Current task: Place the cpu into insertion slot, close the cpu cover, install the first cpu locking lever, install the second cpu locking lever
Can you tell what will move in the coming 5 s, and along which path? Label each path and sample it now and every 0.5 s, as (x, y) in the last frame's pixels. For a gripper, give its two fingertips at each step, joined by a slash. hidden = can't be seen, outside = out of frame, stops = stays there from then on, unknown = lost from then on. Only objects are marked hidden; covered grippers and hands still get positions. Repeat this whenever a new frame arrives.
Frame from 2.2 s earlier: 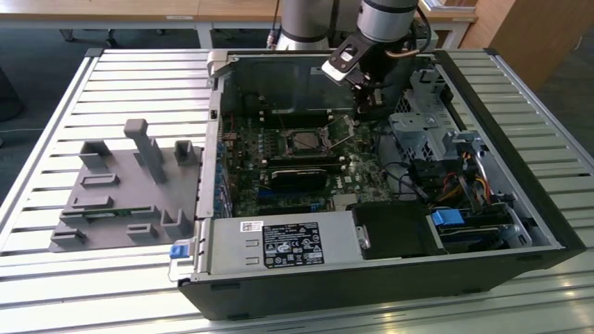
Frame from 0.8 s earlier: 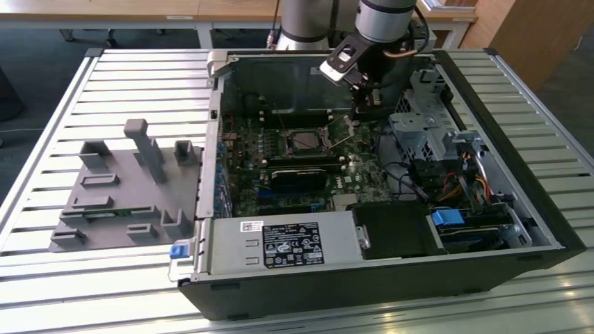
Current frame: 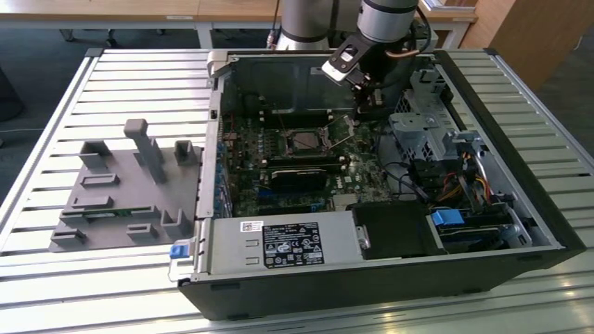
gripper: (362, 130)/(362, 130) (363, 130)/(363, 130) (378, 142)/(365, 112) (379, 143)/(365, 111) (378, 142)/(365, 113) (378, 142)/(365, 113) (376, 141)/(366, 118) (374, 137)/(367, 123) (372, 135)/(369, 127) stops

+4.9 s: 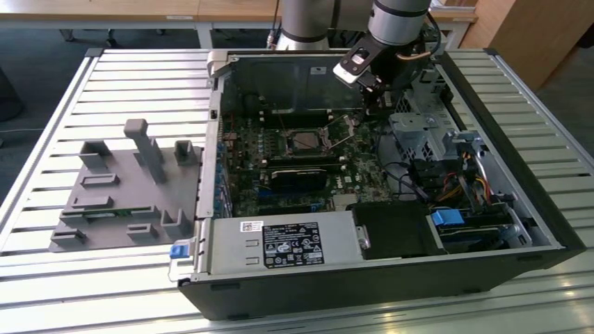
gripper: (371, 131)/(370, 130) (370, 131)/(370, 131) (370, 132)/(370, 131) (369, 132)/(369, 132) (368, 133)/(368, 133) (367, 135)/(367, 134) (364, 135)/(363, 135) (359, 136)/(359, 136) (354, 137)/(354, 136) (348, 137)/(348, 137) (343, 138)/(343, 138)

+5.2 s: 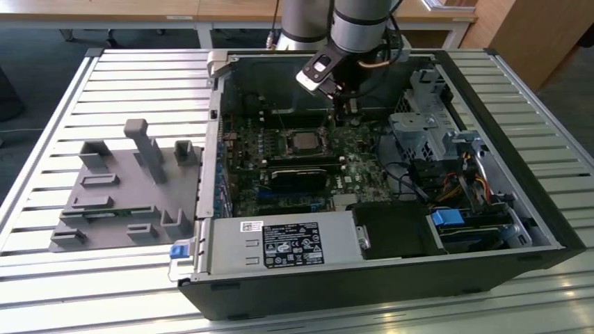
metal cpu socket cover: (328, 128) (325, 128) (314, 135) (306, 141) stops
gripper: (341, 138)/(341, 138) (337, 139)/(336, 138) (334, 139)/(334, 139) (332, 140)/(332, 139) (330, 142)/(330, 141) (328, 144)/(328, 144) (320, 145)/(320, 145) (318, 148)/(318, 147) (312, 149)/(312, 148) (308, 150)/(308, 149) (304, 151)/(304, 150)

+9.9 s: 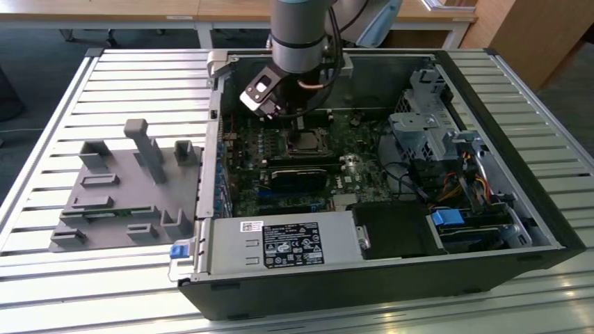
gripper: (298, 154)/(298, 154) (299, 155)/(298, 155) (301, 154)/(301, 154) (302, 154)/(302, 154) (302, 152)/(302, 152) (306, 152)/(306, 151) (308, 151)/(308, 151) stops

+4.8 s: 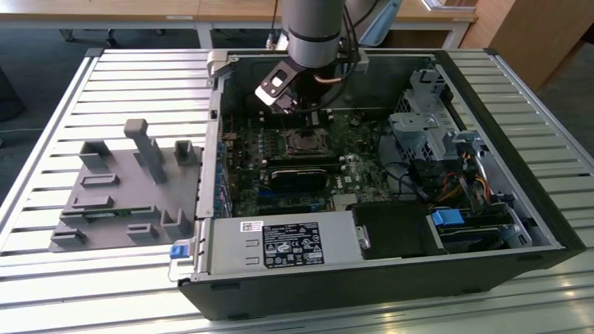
gripper: (310, 149)/(310, 149) (311, 147)/(311, 146) (311, 142)/(311, 142) (311, 136)/(311, 136) (312, 131)/(312, 130) stops

